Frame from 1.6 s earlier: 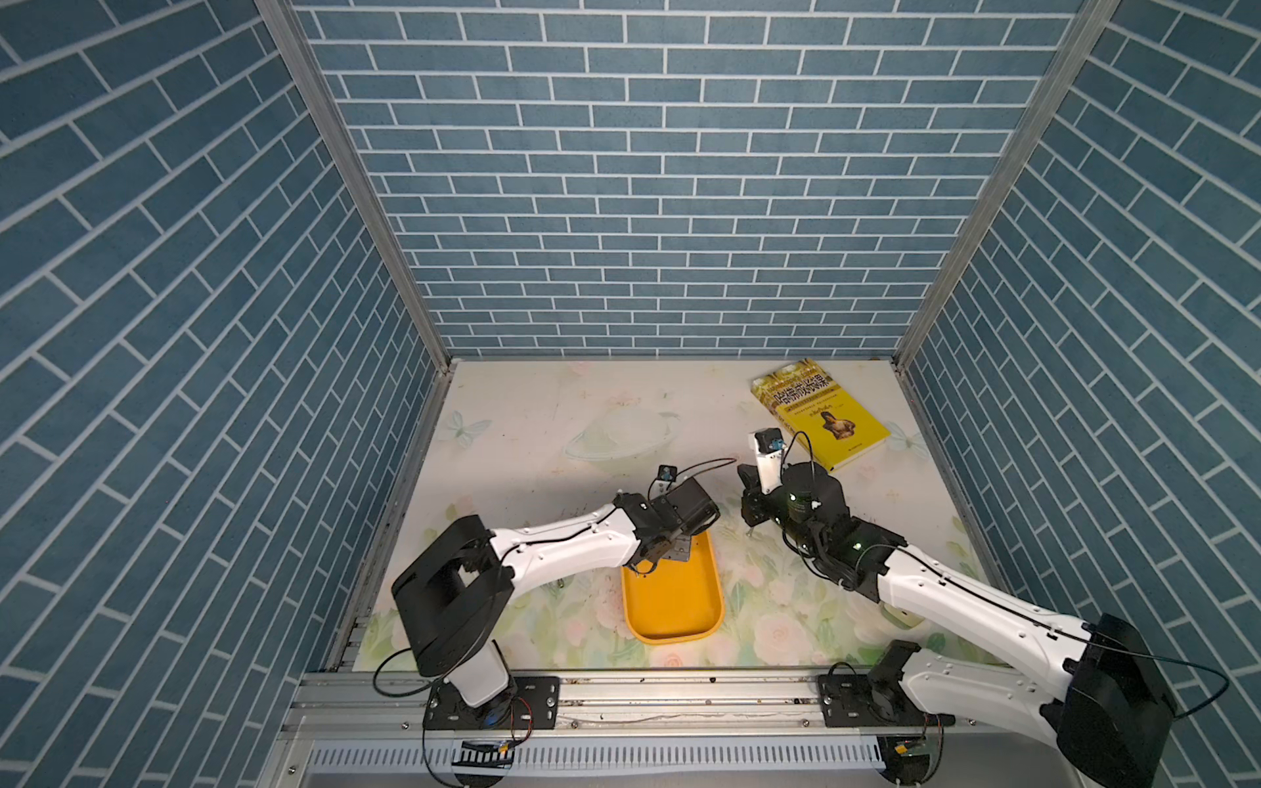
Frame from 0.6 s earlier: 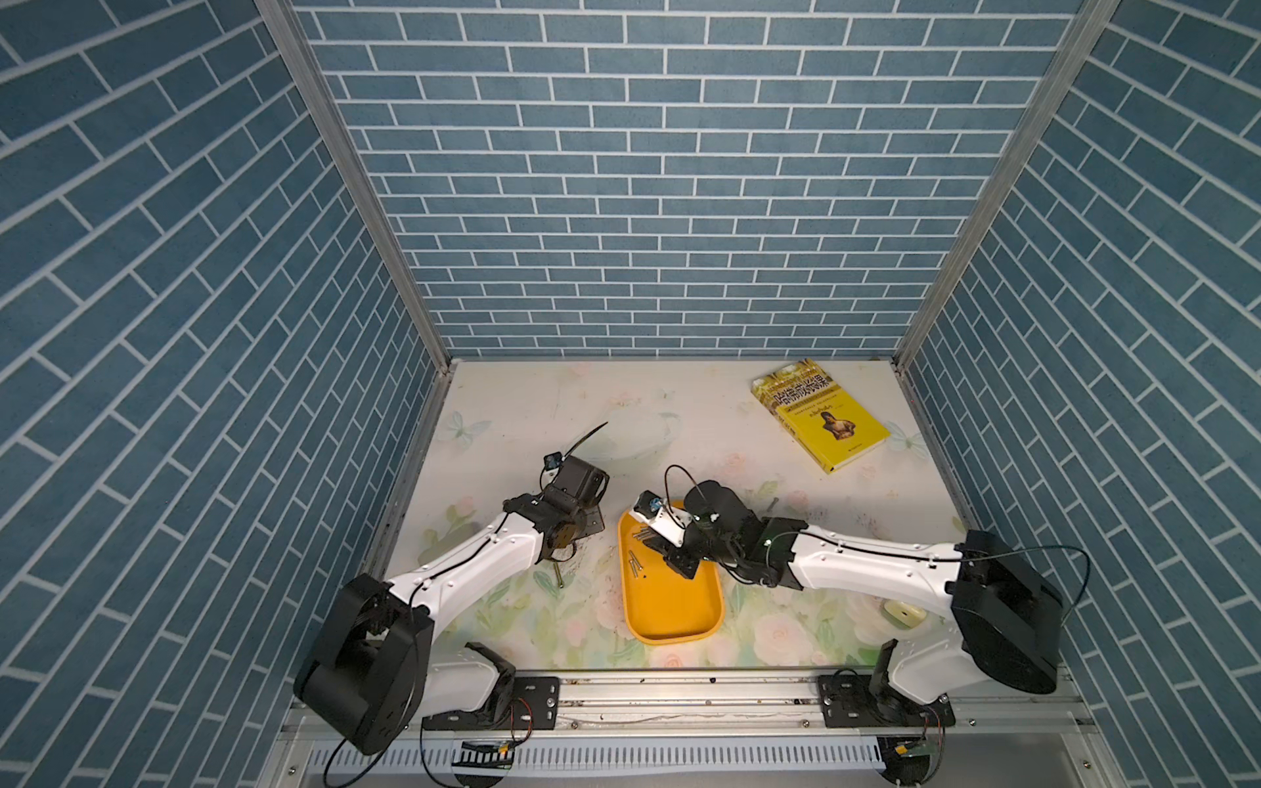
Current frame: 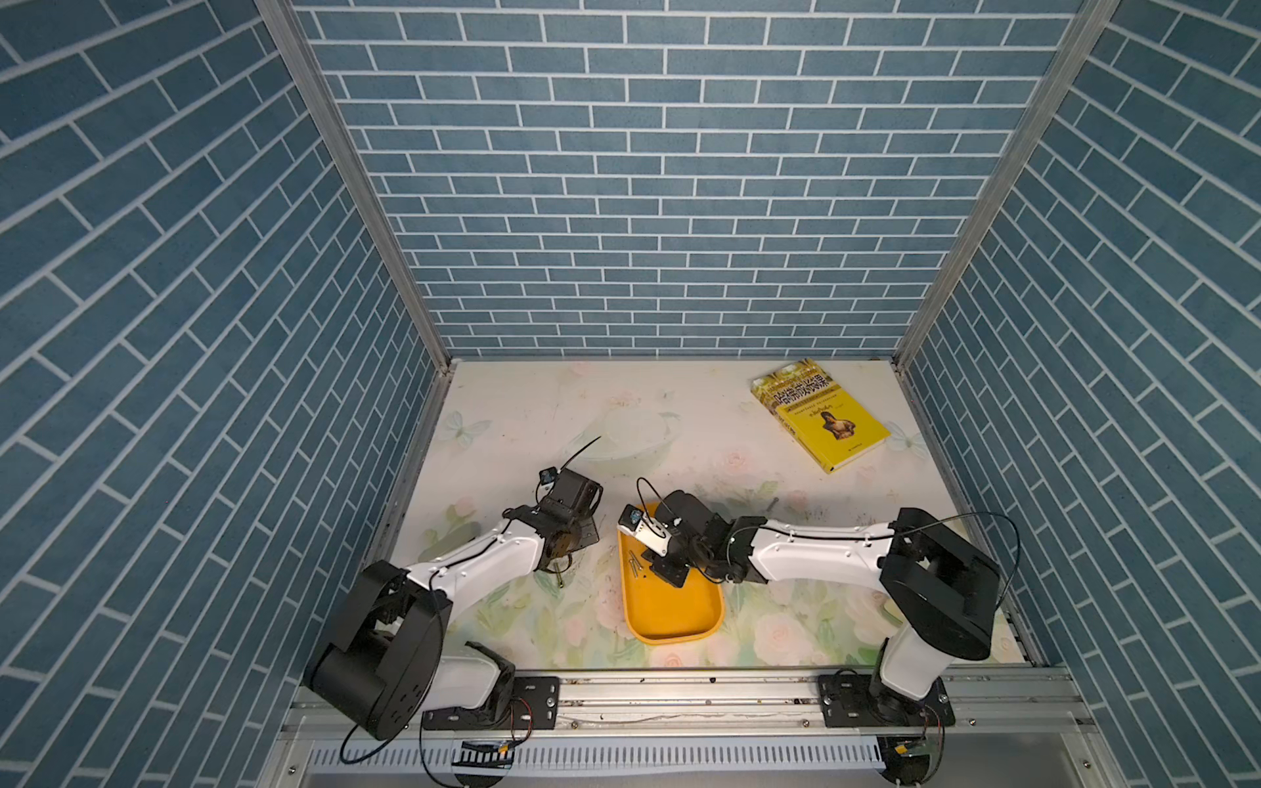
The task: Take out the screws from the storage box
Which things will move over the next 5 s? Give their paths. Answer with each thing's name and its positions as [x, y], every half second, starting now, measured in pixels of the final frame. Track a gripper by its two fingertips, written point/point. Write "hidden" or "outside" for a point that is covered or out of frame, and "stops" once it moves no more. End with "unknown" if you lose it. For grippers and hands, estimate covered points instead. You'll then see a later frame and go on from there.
robot's left gripper: [575, 532]/[576, 531] [568, 543]/[574, 541] [561, 545]/[577, 539] [554, 537]/[581, 527] [549, 536]/[581, 524] [547, 531]/[582, 516] [553, 520]/[587, 508] [597, 499]/[634, 496] [634, 496]/[671, 502] [645, 503]/[681, 510] [656, 527]/[690, 538]
robot's right gripper: [643, 557]/[648, 548] [636, 565]/[641, 556] [636, 563]/[640, 555] [639, 555]/[644, 548] [636, 550]/[636, 549] [636, 542]/[636, 542] [649, 521]/[649, 520] [720, 501]/[721, 500] [760, 518]/[761, 517] stops

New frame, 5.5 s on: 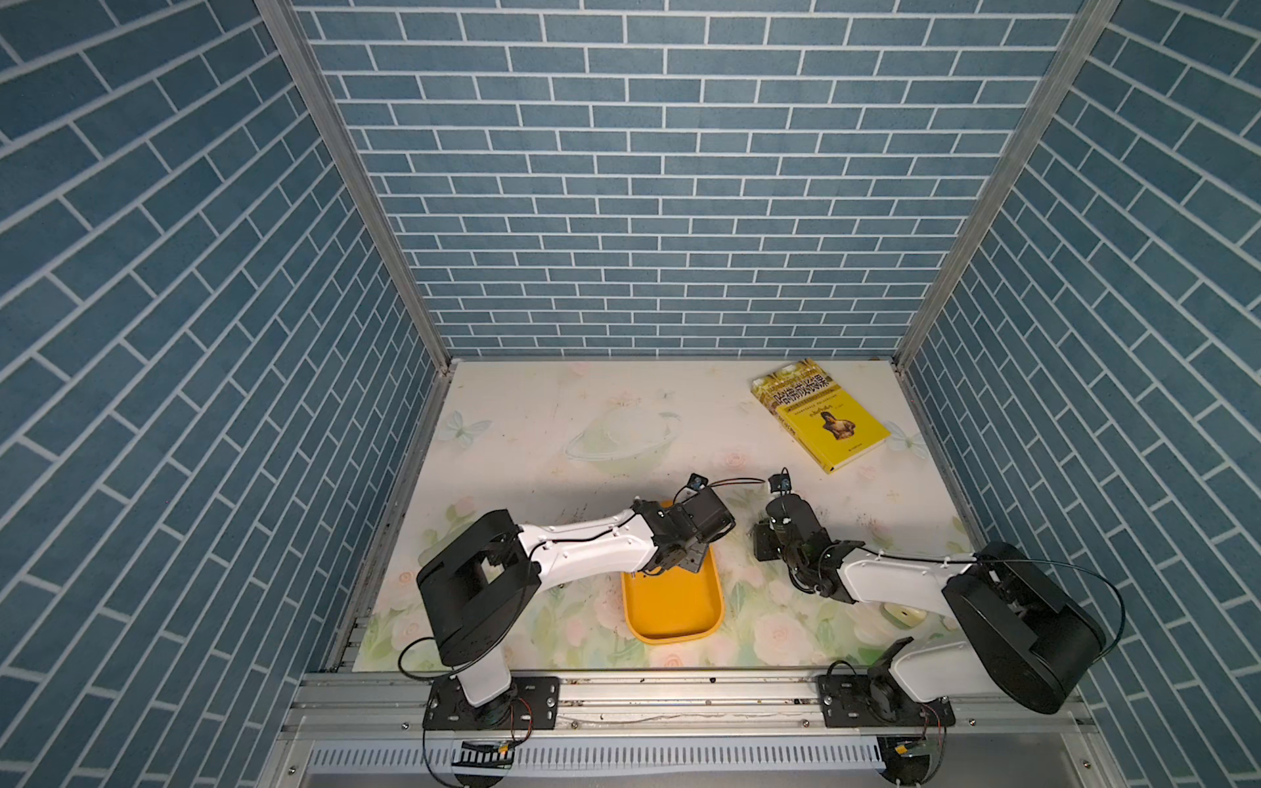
robot's left gripper: [665, 533]/[695, 546] [658, 537]/[685, 551] [661, 531]/[686, 544] [659, 531]/[679, 540] [655, 536]/[675, 545] [662, 540]/[676, 545] [671, 541]/[675, 543] [672, 540]/[676, 541] [667, 502]/[671, 503] [599, 506]/[603, 506] [565, 536]/[569, 534]
robot's right gripper: [763, 524]/[764, 524] [760, 524]/[763, 524] [756, 523]/[762, 523] [753, 520]/[759, 520] [751, 519]/[756, 519] [750, 519]/[756, 519] [750, 519]/[755, 519] [751, 520]/[755, 520] [752, 504]/[761, 501] [704, 490]/[713, 485] [652, 540]/[660, 534]

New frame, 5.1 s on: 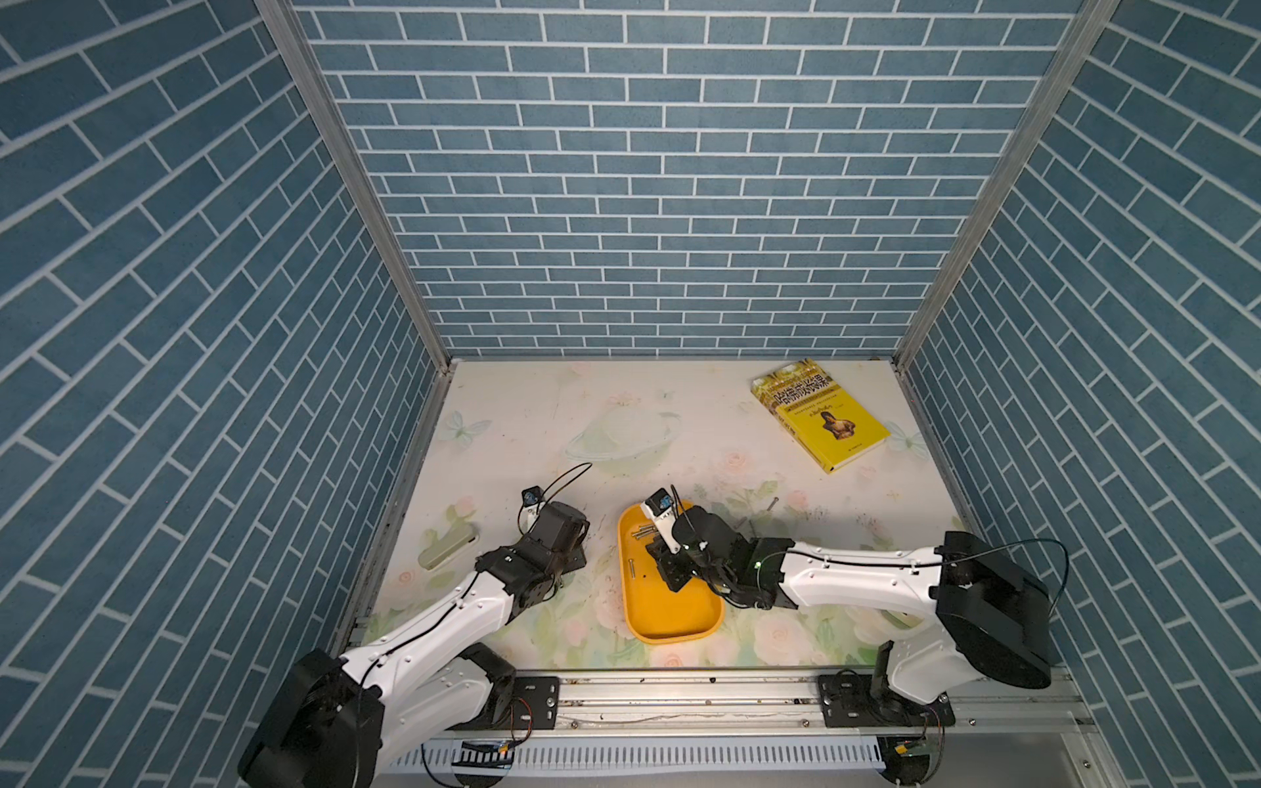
robot's left gripper: [561, 544]/[565, 543] [561, 552]/[565, 551] [554, 555]/[572, 547] [536, 549]/[582, 529] [532, 545]/[579, 524] [530, 543]/[577, 523] [530, 539]/[577, 519] [532, 539]/[579, 520] [540, 532]/[588, 516] [562, 494]/[608, 480] [566, 474]/[612, 463]
robot's right gripper: [649, 546]/[656, 540] [637, 555]/[645, 548] [631, 560]/[640, 553] [630, 557]/[640, 549] [643, 554]/[652, 547] [646, 558]/[646, 558] [650, 549]/[651, 549] [657, 549]/[665, 542] [664, 549]/[676, 537] [673, 507]/[676, 504] [669, 508]/[677, 497]

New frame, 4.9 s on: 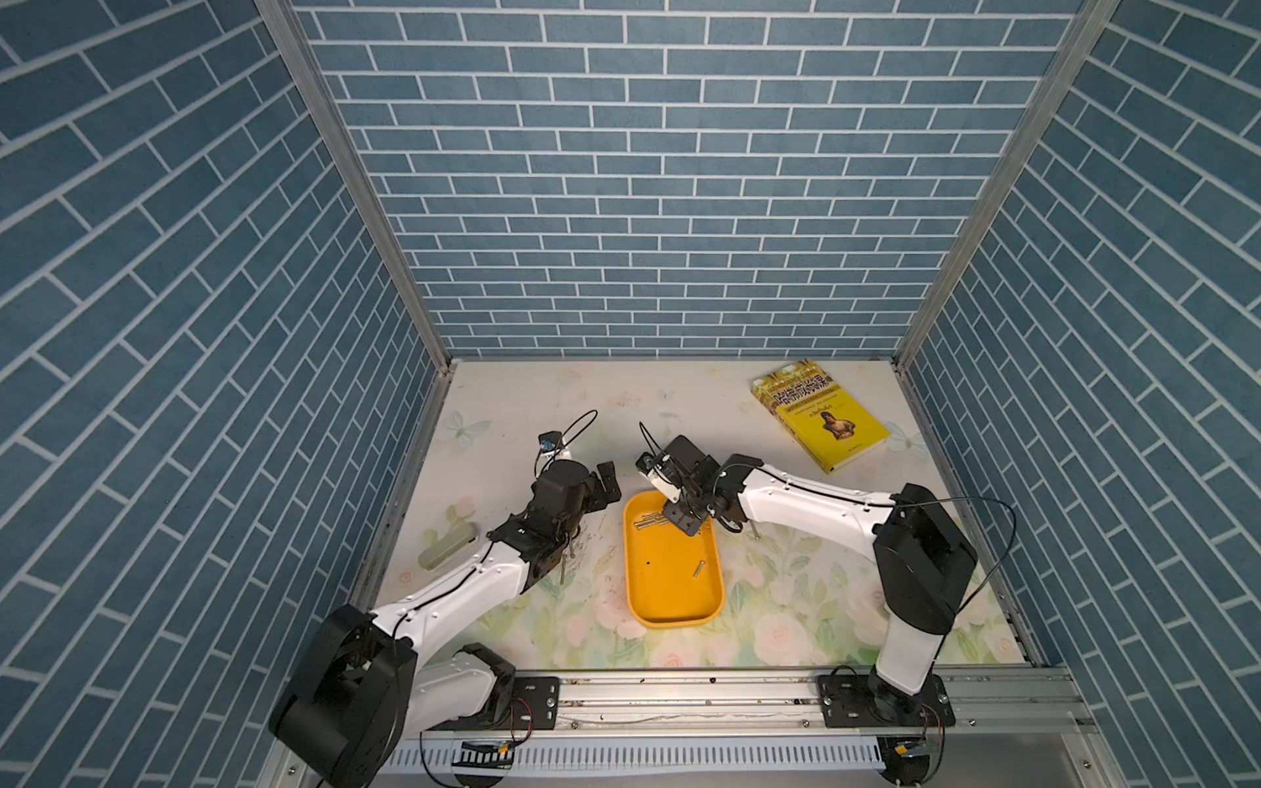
robot's right gripper: [674, 511]/[683, 499] [673, 537]/[675, 530] [682, 536]/[684, 526] [683, 557]/[679, 530] [690, 582]/[683, 556] [699, 575]/[692, 551] [698, 566]/[693, 550] [690, 553]/[685, 534] [696, 542]/[692, 525] [699, 549]/[694, 531] [694, 547]/[691, 538]

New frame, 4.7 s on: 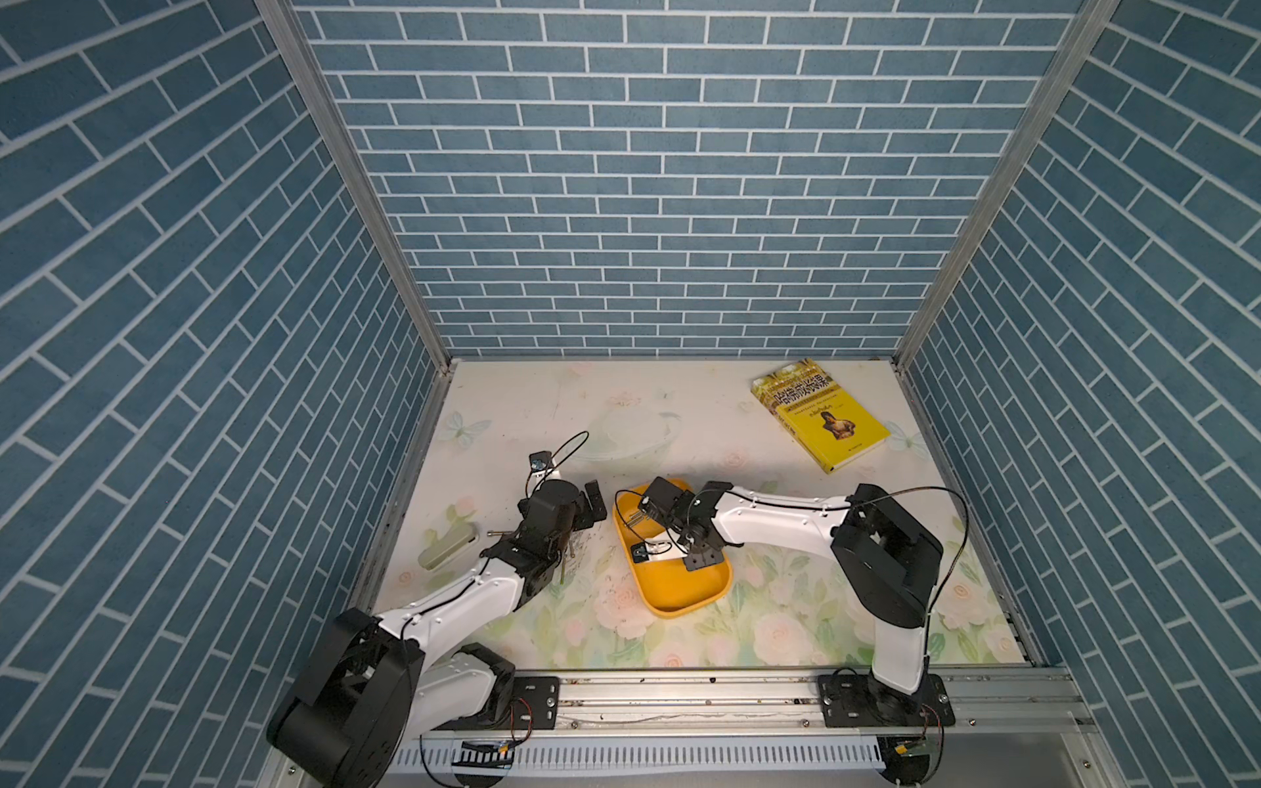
yellow storage box: [672, 548] [667, 543] [663, 542] [643, 551] stops
robot's left gripper: [549, 494]/[596, 483] [550, 495]/[596, 484] [550, 495]/[597, 484] [547, 486]/[593, 474] [546, 483]/[591, 469] [541, 477]/[585, 463] [557, 472]/[601, 458] [590, 445]/[637, 436] [609, 475]/[651, 477] [624, 494]/[654, 500] [631, 504]/[653, 510]
robot's right gripper: [698, 551]/[693, 534] [687, 538]/[687, 536] [678, 541]/[678, 539] [653, 568]/[653, 566] [634, 542]/[635, 540] [673, 494]/[674, 492] [712, 490]/[713, 489] [721, 506]/[722, 504] [724, 508]/[728, 503] [728, 501]/[734, 494] [728, 496]/[735, 487]

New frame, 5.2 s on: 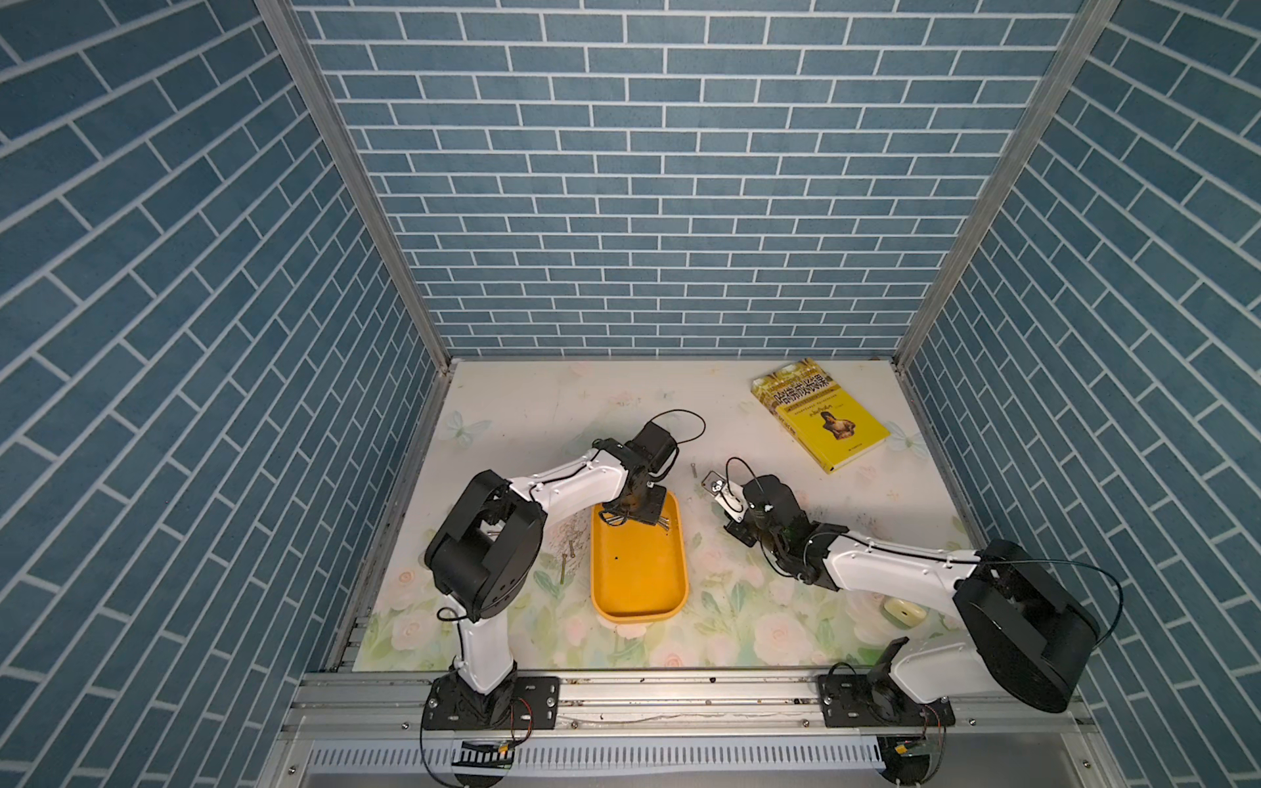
robot's left gripper: [631, 509]/[652, 515] [634, 512]/[653, 518] [635, 515]/[651, 520] [638, 521]/[646, 523] [643, 520]/[645, 521] [652, 477]/[654, 477] [609, 458]/[612, 458] [556, 481]/[558, 481] [551, 520]/[553, 519] [554, 537]/[555, 536] [550, 539]/[559, 536]
robot's right gripper: [728, 498]/[735, 489] [726, 498]/[732, 490] [724, 500]/[730, 491] [722, 502]/[728, 494] [728, 497]/[735, 488] [721, 495]/[738, 476] [708, 509]/[743, 464] [712, 472]/[752, 438] [643, 486]/[660, 467] [632, 505]/[641, 493] [645, 521]/[650, 512]

